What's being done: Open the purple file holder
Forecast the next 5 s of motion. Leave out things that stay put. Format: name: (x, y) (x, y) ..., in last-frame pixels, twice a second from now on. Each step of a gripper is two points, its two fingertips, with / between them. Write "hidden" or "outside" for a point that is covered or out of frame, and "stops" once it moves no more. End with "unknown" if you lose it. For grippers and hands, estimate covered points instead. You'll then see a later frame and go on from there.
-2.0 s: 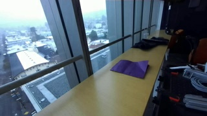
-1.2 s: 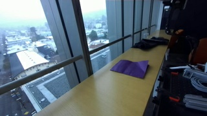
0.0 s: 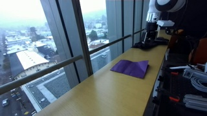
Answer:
purple file holder: (131, 68) (131, 68) (131, 68) (131, 68) (131, 68) (130, 68) (129, 69) (127, 70) (128, 67) (132, 59) (127, 53)
gripper: (151, 45)/(144, 47) (148, 51)/(141, 54) (149, 55)/(142, 58) (150, 58)/(143, 61) (150, 61)/(143, 64) (148, 61)/(142, 64) (145, 63)/(142, 64) (141, 63)/(141, 63) (140, 56)/(140, 56) (141, 42)/(141, 42) (136, 37)/(136, 37)

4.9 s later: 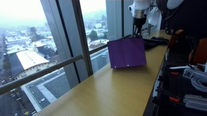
purple file holder: (127, 53) (126, 54) (125, 57) (124, 59) (124, 61) (123, 64) (123, 75) stops
gripper: (137, 37)/(137, 37) (137, 38)/(137, 38) (135, 43)/(135, 43) (135, 49)/(135, 50) (136, 50)/(136, 53) (135, 49)/(134, 58) (135, 53)/(133, 62) (138, 60)/(135, 65) (140, 46)/(137, 49) (142, 41)/(139, 45) (142, 42)/(139, 45)

